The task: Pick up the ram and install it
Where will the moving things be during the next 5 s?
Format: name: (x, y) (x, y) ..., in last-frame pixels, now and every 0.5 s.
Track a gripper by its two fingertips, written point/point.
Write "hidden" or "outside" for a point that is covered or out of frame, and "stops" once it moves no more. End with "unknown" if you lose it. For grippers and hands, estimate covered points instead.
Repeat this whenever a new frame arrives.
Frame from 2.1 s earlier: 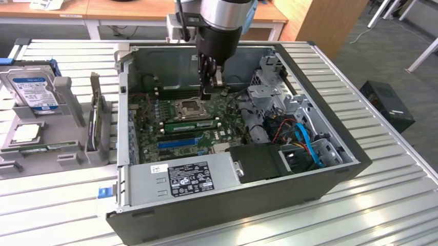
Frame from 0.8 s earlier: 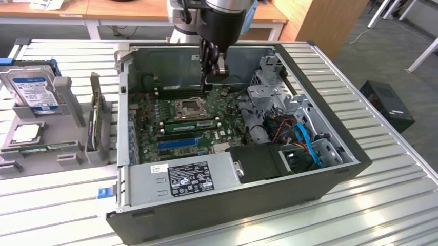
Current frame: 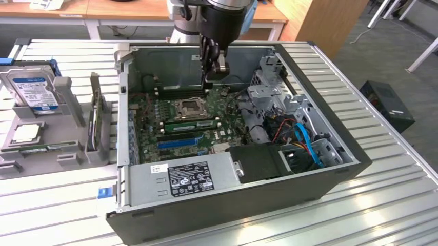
black robot gripper: (207, 89)/(207, 86) (207, 89)/(207, 86) (207, 89)/(207, 86) (207, 88)/(207, 86) (207, 88)/(207, 85) (209, 88)/(209, 85) (212, 88)/(212, 85) (216, 88)/(216, 85) (221, 87)/(221, 85) (225, 87)/(225, 85) (226, 87)/(226, 85)

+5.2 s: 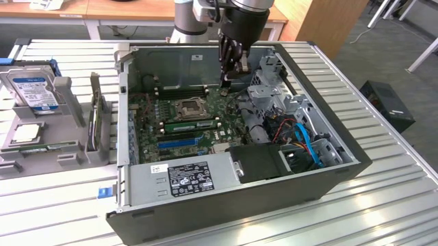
black robot gripper: (226, 87)/(226, 85) (226, 88)/(226, 85) (226, 89)/(226, 86) (225, 92)/(225, 89) (225, 95)/(225, 92) (224, 97)/(224, 95) (223, 100)/(223, 97) (223, 102)/(223, 100) (223, 104)/(223, 102) (222, 107)/(222, 104) (221, 110)/(221, 107)

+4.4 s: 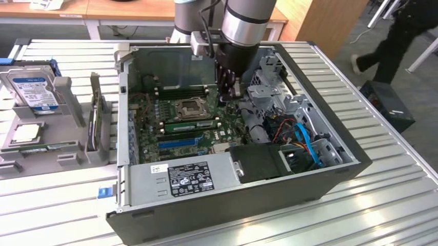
black robot gripper: (222, 107)/(222, 104) (221, 109)/(221, 106) (221, 111)/(221, 109) (220, 113)/(220, 111) (220, 115)/(220, 113) (219, 117)/(219, 114) stops

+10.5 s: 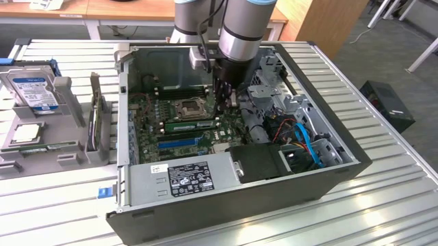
black robot gripper: (219, 115)/(219, 112) (216, 114)/(216, 112) (214, 114)/(214, 111) (211, 113)/(211, 111) (204, 114)/(204, 111) (196, 115)/(196, 112) (189, 116)/(189, 113) (188, 116)/(188, 113) (186, 117)/(186, 114) stops

